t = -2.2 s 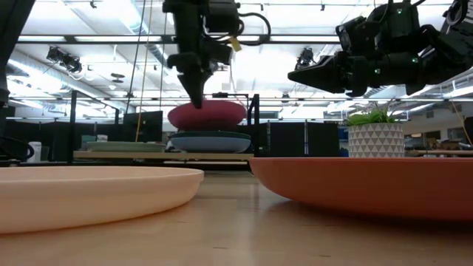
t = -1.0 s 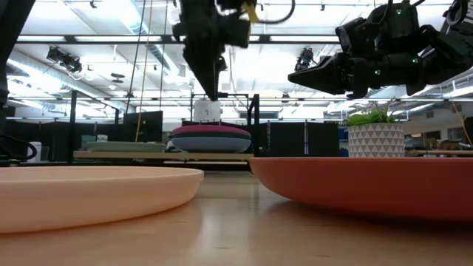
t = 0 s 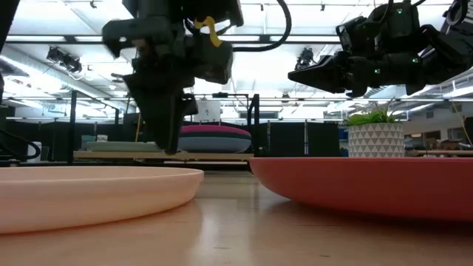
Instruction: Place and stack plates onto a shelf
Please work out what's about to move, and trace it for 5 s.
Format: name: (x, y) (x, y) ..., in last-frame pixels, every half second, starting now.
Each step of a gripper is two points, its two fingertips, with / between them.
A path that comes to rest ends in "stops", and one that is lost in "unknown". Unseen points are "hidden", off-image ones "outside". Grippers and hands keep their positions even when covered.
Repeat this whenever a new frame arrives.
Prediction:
peach plate: (85, 198) (85, 198) (87, 199) (114, 187) (141, 175) (154, 174) (156, 176) (164, 173) (177, 169) (188, 116) (156, 89)
robot's left gripper: (171, 154)/(164, 148) (171, 170)/(162, 167) (152, 181)/(150, 181) (149, 168)/(149, 168) (173, 164)/(171, 165) (177, 158)/(175, 161) (214, 145)/(218, 138) (206, 165)/(217, 163) (202, 182)/(207, 182) (212, 84)/(212, 84) (170, 83)/(170, 83)

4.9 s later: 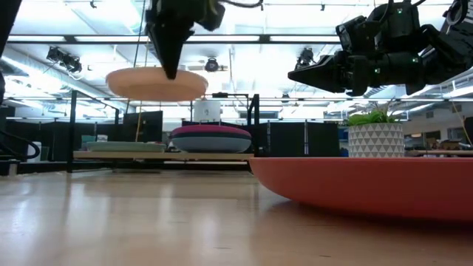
peach plate: (157, 84) (152, 109) (120, 132) (126, 138) (126, 143) stops
robot's left gripper: (170, 79)/(170, 79) (156, 107)/(156, 107) (133, 128)/(134, 128) (138, 135)/(139, 135) (133, 124)/(137, 123) (87, 112)/(81, 106) (36, 107)/(19, 100) outside outside outside outside

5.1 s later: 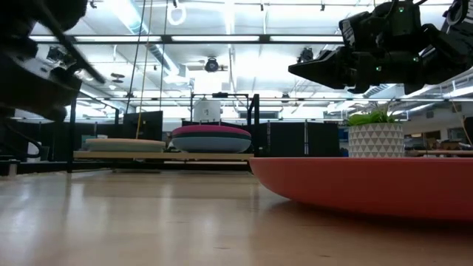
beige plate: hidden hidden hidden (71, 178) (71, 178) (71, 178) (107, 132) (128, 101) (125, 108) (122, 131) (119, 139)
robot's left gripper: outside outside (93, 153)/(92, 154) (111, 149)/(108, 149) (143, 157)/(155, 154) (153, 183)/(166, 180) (155, 157)/(155, 157) (139, 77)/(139, 77) (136, 110)/(136, 110) (133, 133)/(133, 134) (154, 119)/(158, 120)

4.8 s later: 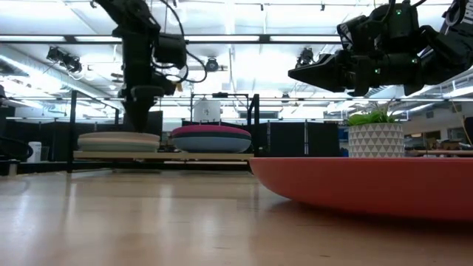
red plate: (381, 188) (381, 188) (381, 188) (381, 187) (383, 187) (384, 186) (373, 161) (343, 99) (324, 69) (317, 62) (310, 49)
robot's left gripper: (138, 131)/(140, 133) (184, 117)/(185, 117) (197, 131)/(194, 134) (207, 109)/(201, 110) (210, 110)/(206, 111) (215, 108)/(214, 110) (214, 110)/(210, 112) (219, 69)/(207, 88) (247, 61)/(237, 93) (257, 72)/(252, 88) (256, 80)/(252, 90)
robot's right gripper: (289, 75)/(287, 74) (289, 79)/(287, 78) (288, 89)/(286, 89) (312, 112)/(309, 115) (355, 134)/(352, 139) (375, 181)/(371, 180) (354, 156)/(354, 156) (331, 117)/(331, 117) (320, 110)/(320, 111) (315, 107)/(315, 108) (310, 92)/(312, 104)

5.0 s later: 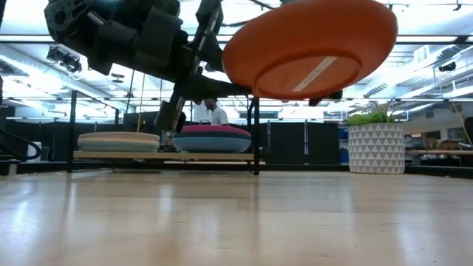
red plate: (310, 49) (274, 66) (238, 83) (202, 100) (206, 114) (211, 127) stops
robot's left gripper: (256, 80)/(252, 90) (247, 77)/(245, 86) (205, 66)/(204, 70) (184, 106)/(183, 109) (190, 117)/(189, 120) (196, 113)/(192, 121) (202, 96)/(197, 95) (198, 87)/(189, 82) (203, 85)/(194, 82) (203, 85)/(194, 83) (205, 75)/(194, 73)
robot's right gripper: (310, 92)/(312, 104) (315, 37)/(319, 46) (319, 23)/(322, 33) (299, 38)/(300, 45) (295, 38)/(296, 45) (295, 37)/(296, 45) (309, 47)/(306, 57) (429, 110)/(405, 119) outside outside outside

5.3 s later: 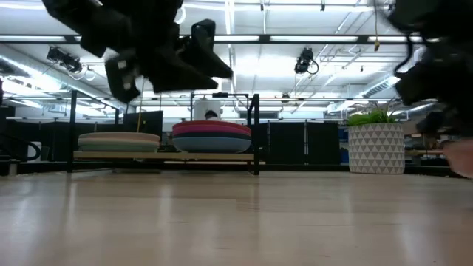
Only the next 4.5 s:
salmon plate: (466, 158) (432, 126) (398, 94) (380, 80) (372, 77) (292, 65) (190, 77) (144, 101) (132, 117) (120, 133)
robot's left gripper: (232, 75)/(218, 85) (276, 72)/(266, 103) (321, 77)/(311, 110) (326, 81)/(321, 95) (318, 99)/(315, 107) (272, 81)/(270, 87) (168, 76)/(167, 80) (130, 106)/(130, 110) (115, 120)/(115, 125) (129, 123)/(129, 132)
robot's right gripper: outside (409, 147)/(409, 147) (375, 128)/(375, 129) (368, 129)/(368, 130) (364, 119)/(363, 128) (338, 96)/(339, 103) (321, 85)/(321, 90) (305, 91)/(305, 95) (306, 94)/(304, 99) (307, 95)/(306, 99)

